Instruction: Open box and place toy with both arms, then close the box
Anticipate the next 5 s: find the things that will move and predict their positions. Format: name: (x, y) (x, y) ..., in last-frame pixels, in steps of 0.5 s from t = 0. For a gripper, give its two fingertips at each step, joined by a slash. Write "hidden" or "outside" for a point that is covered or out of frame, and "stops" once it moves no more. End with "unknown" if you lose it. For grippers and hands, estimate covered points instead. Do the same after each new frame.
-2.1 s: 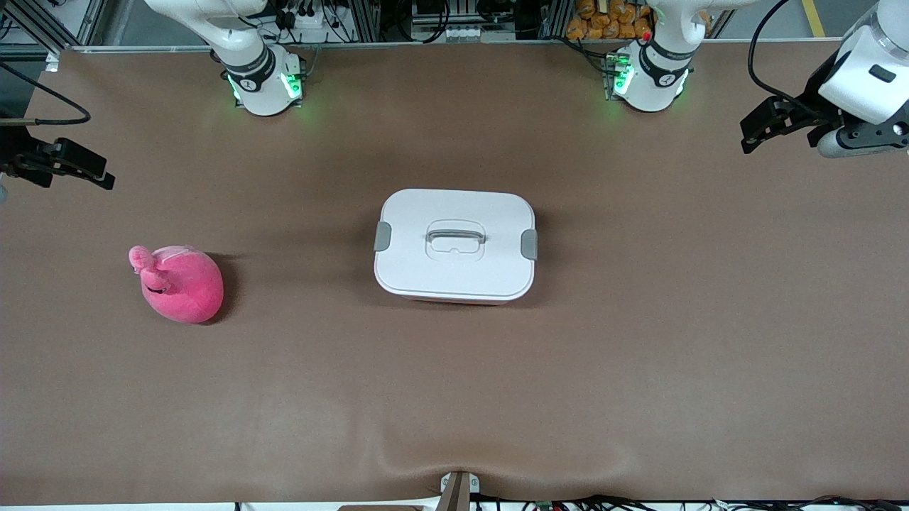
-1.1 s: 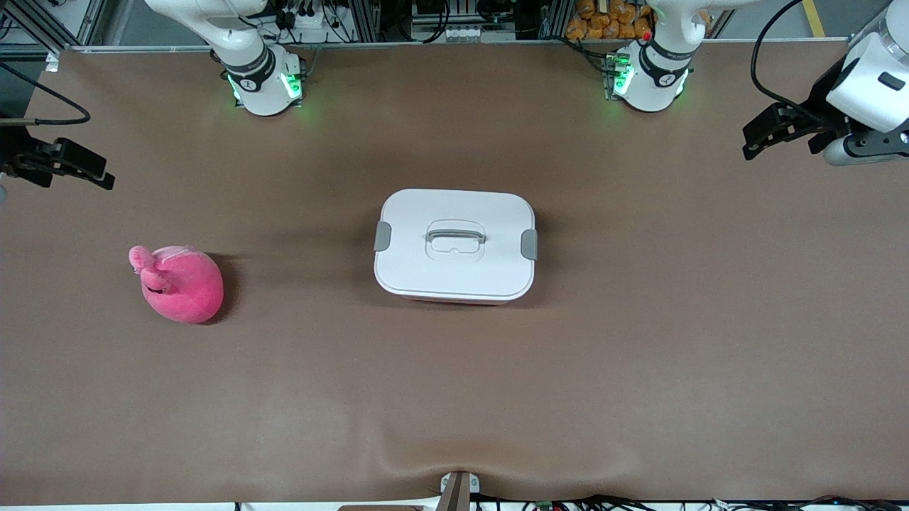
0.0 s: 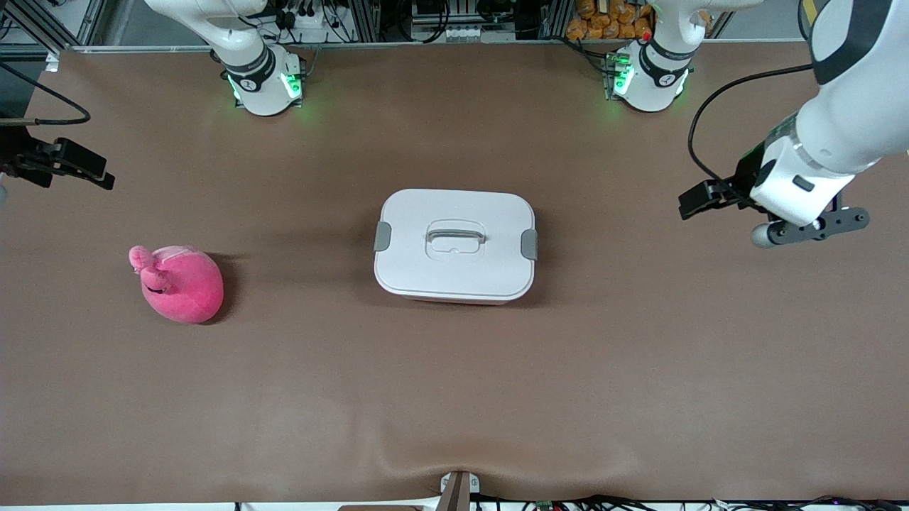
pink plush toy: (179, 284) (179, 284) (179, 284) (179, 284) (179, 284) (179, 284) (179, 284) (179, 286) (179, 296) (185, 304) (195, 302)
robot's left gripper: (684, 214)/(736, 204) (599, 238)/(643, 216) (522, 255)/(548, 216) (469, 252)/(475, 209) (454, 247)/(450, 208) (453, 246)/(449, 213) (452, 242)/(450, 218) (451, 239)/(450, 224) (450, 237)/(450, 230) stops
robot's right gripper: (52, 182)/(110, 184) (57, 189)/(114, 191) (49, 206)/(108, 208) (63, 219)/(119, 212) (96, 246)/(146, 234) (123, 267)/(167, 247) (131, 294)/(169, 265) (140, 294)/(162, 276) (142, 295)/(148, 290) (150, 300)/(155, 297) (164, 294)/(169, 291)

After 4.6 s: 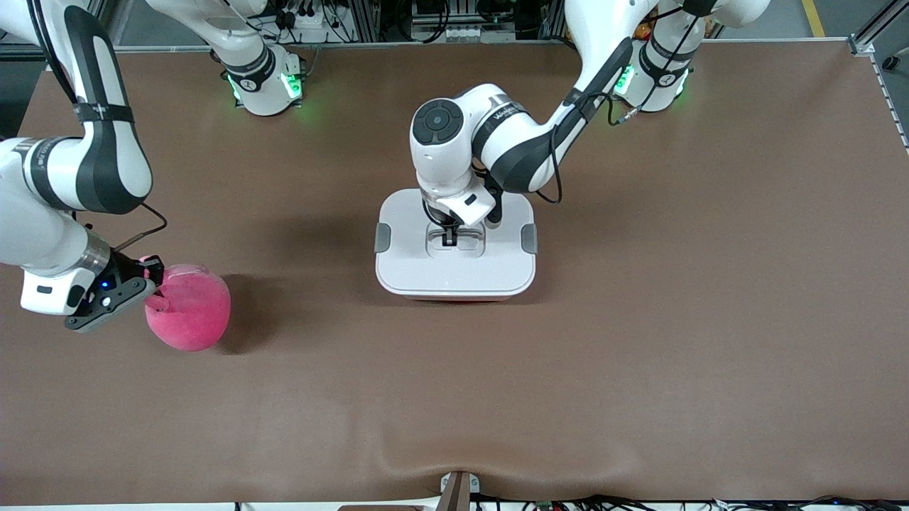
pink plush toy: (186, 305) (196, 301) (201, 295) (209, 295) (226, 293) (254, 284) (300, 267) (347, 248) (374, 237) (392, 232) (410, 226)
white box lid with grey handle: (456, 243) (453, 241) (451, 241) (472, 242) (531, 250) (596, 250) (665, 245) (716, 242) (733, 242) stops
robot's left gripper: (450, 235)/(450, 233) (449, 234)/(449, 231) (447, 233)/(447, 231) (448, 232)/(449, 229) (515, 241)/(516, 238) (592, 245)/(594, 241) (667, 237)/(669, 235) (723, 239)/(726, 236) (739, 238)/(743, 236) stops
robot's right gripper: (152, 298)/(157, 295) (164, 293)/(169, 291) (169, 289)/(174, 286) (173, 289)/(178, 287) (191, 287)/(197, 286) (225, 276)/(231, 275) (259, 259)/(265, 259) (333, 231)/(338, 232) (365, 216)/(371, 215) (381, 208)/(387, 207) (394, 210)/(399, 209)

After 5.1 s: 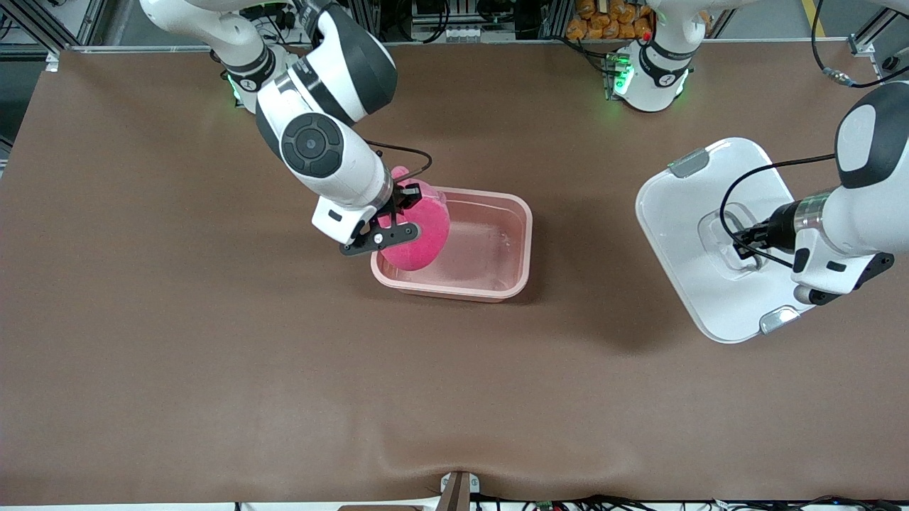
pink plush toy: (412, 226) (418, 235) (424, 244) (444, 250) (460, 253) (467, 257) (463, 257) (459, 255) stops
robot's right gripper: (395, 211)/(400, 210) (404, 220)/(409, 219) (414, 233)/(419, 232) (443, 239)/(448, 238) (463, 252)/(467, 251) (474, 264)/(478, 263) (459, 270)/(488, 264) (459, 273)/(496, 264) (461, 275)/(499, 265) (464, 278)/(503, 267) (469, 269)/(511, 255)

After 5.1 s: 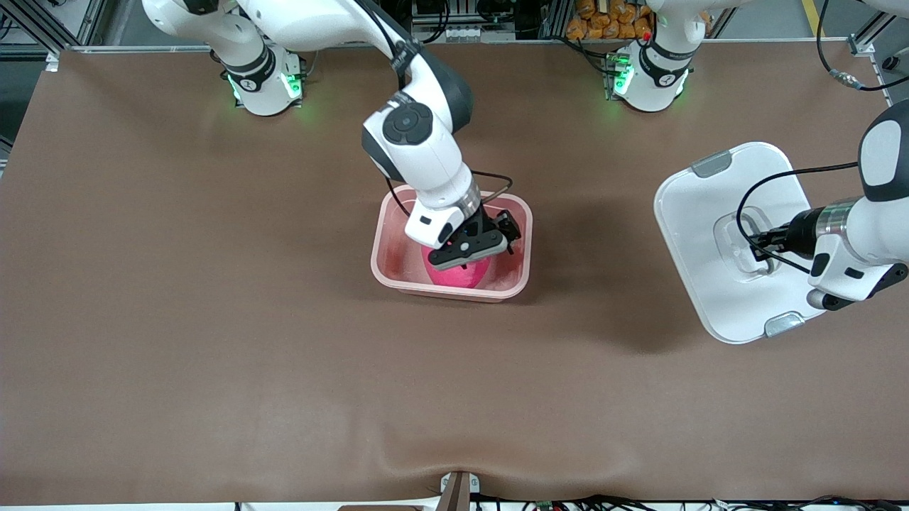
white box lid with grey handle: (744, 243) (721, 241) (675, 237) (616, 241) (540, 242) (485, 247) (459, 250) (455, 245) (451, 241) stops
robot's left gripper: (752, 242)/(755, 240) (736, 242)/(739, 240) (681, 237)/(684, 234) (622, 238)/(624, 234) (538, 236)/(539, 233) (477, 237)/(478, 233) (448, 237)/(448, 235) (443, 234)/(444, 231) stops
robot's right gripper: (465, 265)/(508, 251) (342, 266)/(390, 264) (179, 259)/(228, 259) (57, 213)/(114, 212) (22, 188)/(83, 188) (37, 172)/(94, 172) (40, 170)/(97, 170) (42, 165)/(100, 164) (32, 164)/(92, 164) stops

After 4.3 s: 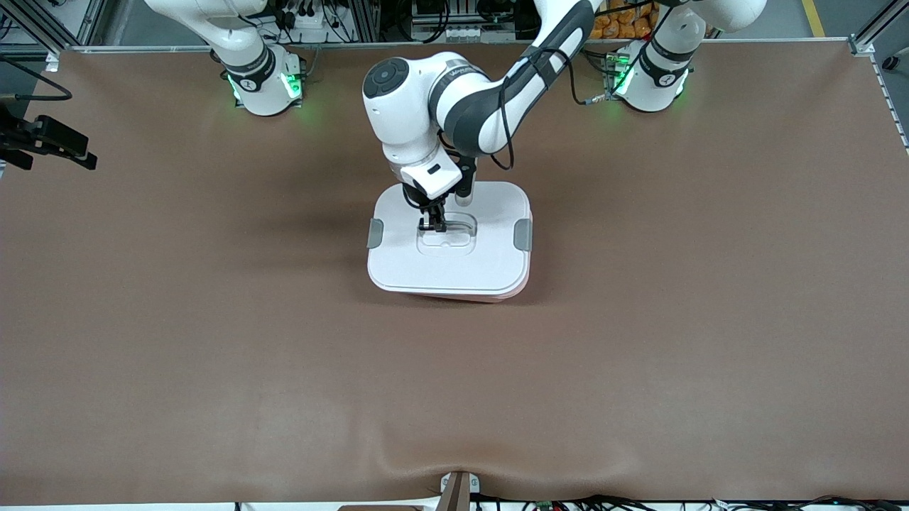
robot's left gripper: (440, 230)/(440, 227) (440, 229)/(440, 227) (440, 228)/(441, 225) (443, 228)/(443, 225) (447, 228)/(447, 225) (452, 228)/(453, 225) (453, 229)/(453, 226) (453, 231)/(453, 228) (456, 240)/(457, 223) (450, 240)/(453, 203) (477, 244)/(491, 204)

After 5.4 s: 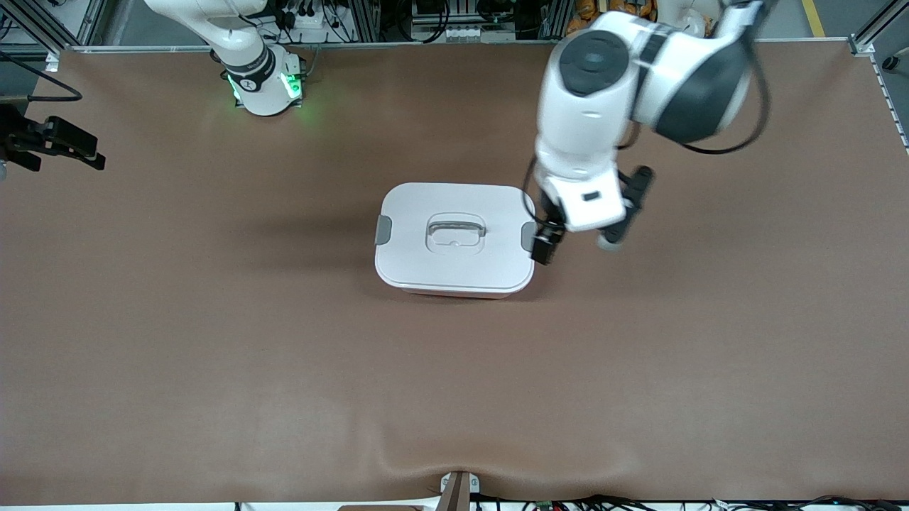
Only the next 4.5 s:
robot's left gripper: (545, 259)/(569, 218) (619, 259)/(657, 224) (710, 242)/(760, 219) (752, 213)/(808, 198) (763, 189)/(823, 182) (761, 167)/(820, 165) (760, 157)/(820, 155) (761, 153)/(821, 150) stops

